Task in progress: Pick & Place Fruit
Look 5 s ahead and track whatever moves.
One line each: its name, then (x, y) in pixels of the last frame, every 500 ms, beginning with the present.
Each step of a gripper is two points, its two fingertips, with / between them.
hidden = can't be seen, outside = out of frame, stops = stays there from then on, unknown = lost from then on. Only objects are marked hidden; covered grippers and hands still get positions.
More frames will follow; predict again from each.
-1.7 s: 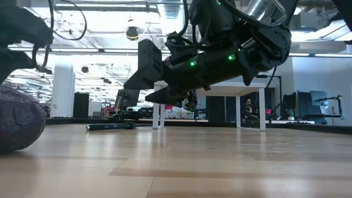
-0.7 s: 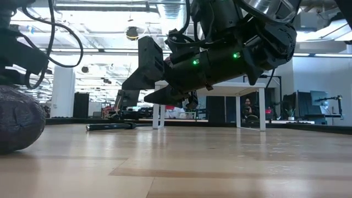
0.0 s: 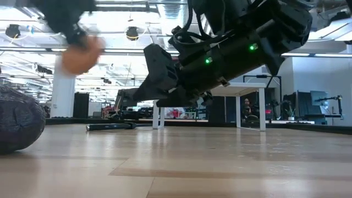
orange-pink peach: (81, 54) (139, 45) (177, 42) (175, 50) hidden hidden hidden hidden (172, 63) (172, 63) hidden
robot's left gripper: (94, 61)/(88, 52) (169, 9)/(172, 3) (176, 42)/(182, 42) (175, 55)/(181, 55) (173, 60)/(179, 60) (172, 56)/(180, 55) (151, 30)/(154, 26) (90, 71)/(82, 59) (17, 105)/outside (8, 130)/outside (31, 124)/(9, 119)
robot's right gripper: (134, 98)/(155, 105) (127, 81)/(150, 96) (126, 76)/(148, 94) (126, 76)/(148, 93) (126, 77)/(148, 94) (126, 77)/(148, 94) (127, 78)/(149, 93) (128, 84)/(150, 97) (130, 87)/(151, 98) (130, 87)/(151, 98) (131, 84)/(153, 94)

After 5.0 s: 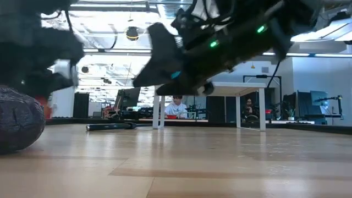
round red fruit: (38, 109) (102, 61) (166, 13) (167, 15) (169, 18) (171, 21) (189, 44) (205, 59) (193, 42) (197, 53) (199, 60)
robot's left gripper: (39, 120)/(20, 116) (159, 14)/outside (175, 14)/(165, 1) (177, 12)/(170, 12) (178, 17)/(173, 17) (178, 17)/(174, 19) (179, 14)/(172, 13) (152, 64)/(143, 59) (146, 73)/(137, 66) stops
robot's right gripper: (133, 84)/(154, 93) (173, 91)/(197, 98) outside/(205, 14) outside/(194, 23) (164, 0)/(182, 31) (160, 9)/(173, 30) (172, 32)/(184, 48) (184, 57)/(194, 64) (190, 45)/(196, 52) (192, 56)/(199, 62) (190, 60)/(198, 68)

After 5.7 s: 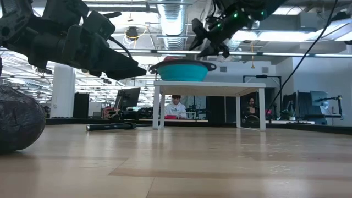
dark avocado: (8, 119) (8, 119) (8, 119) (12, 118) (39, 105) (101, 73) (158, 43) (186, 38) (193, 51) (193, 55) (190, 59)
robot's left gripper: (146, 72)/(137, 65) (146, 72)/(137, 66) (139, 79)/(129, 76) (111, 75)/(101, 66) (103, 86)/(93, 77) (103, 86)/(95, 77) (104, 84)/(96, 75) (104, 83)/(96, 74) (105, 83)/(96, 73) (105, 82)/(97, 72) (106, 80)/(98, 70)
robot's right gripper: (188, 49)/(197, 56) (188, 29)/(193, 34) (114, 39)/(121, 52) outside/(17, 71) outside (46, 94)/(56, 106) (152, 31)/(156, 42) (179, 39)/(188, 44) (184, 49)/(195, 54) (188, 49)/(199, 55) (181, 55)/(191, 61)

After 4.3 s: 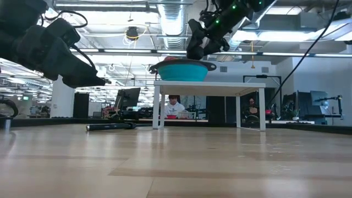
dark avocado: (195, 53) (192, 57) (190, 60) (190, 61) (191, 63) (191, 63) hidden hidden hidden hidden hidden
robot's left gripper: (105, 82)/(97, 73) (105, 81)/(97, 71) (106, 80)/(98, 69) (106, 79)/(98, 69) (106, 79)/(98, 68) (103, 65)/(84, 56) outside outside outside outside outside
robot's right gripper: (186, 51)/(197, 56) (186, 45)/(196, 51) (180, 59)/(190, 64) (179, 55)/(193, 62) (183, 29)/(196, 33) (162, 16)/(173, 35) (150, 54)/(165, 74) (149, 47)/(164, 69) (146, 40)/(160, 63) (146, 41)/(160, 65) (145, 53)/(161, 73)

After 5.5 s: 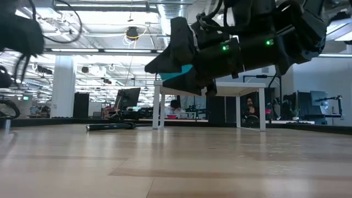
yellow bell pepper: hidden hidden hidden hidden hidden hidden (146, 112) (156, 113) (158, 115) (189, 55) (189, 31)
robot's left gripper: outside outside outside outside outside (95, 93)/(87, 89) (156, 92)/(152, 89) (163, 93)/(161, 91) (165, 86)/(162, 81) (148, 52)/(143, 40) (126, 71)/(118, 58)
robot's right gripper: (146, 69)/(162, 84) (146, 72)/(162, 86) (146, 71)/(162, 86) (146, 71)/(162, 85) (151, 53)/(167, 68) (200, 53)/(210, 70) (198, 88)/(205, 94) (157, 125)/(168, 108) (149, 128)/(162, 116) (183, 62)/(197, 67) (177, 33)/(193, 40)

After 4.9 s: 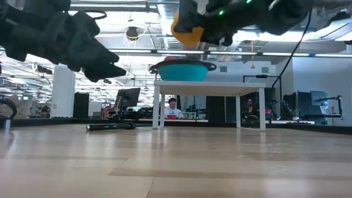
yellow bell pepper: (188, 30) (191, 36) (192, 42) (192, 49) (193, 51) stops
robot's left gripper: (126, 72)/(119, 59) (126, 68)/(119, 54) (127, 67)/(119, 53) (127, 66)/(119, 52) (127, 66)/(119, 52) (127, 65)/(119, 51) (127, 66)/(119, 51) (115, 96)/(112, 89) (105, 117)/(108, 117) (112, 126)/(117, 127) (113, 112)/(116, 110)
robot's right gripper: (174, 30)/(190, 38) (180, 36)/(196, 40) (184, 48)/(194, 46) (188, 55)/(194, 51) (189, 57)/(195, 51) (187, 48)/(193, 43) (182, 34)/(190, 32) (183, 34)/(197, 45) (169, 56)/(191, 69) (170, 51)/(192, 65) (171, 51)/(194, 65)

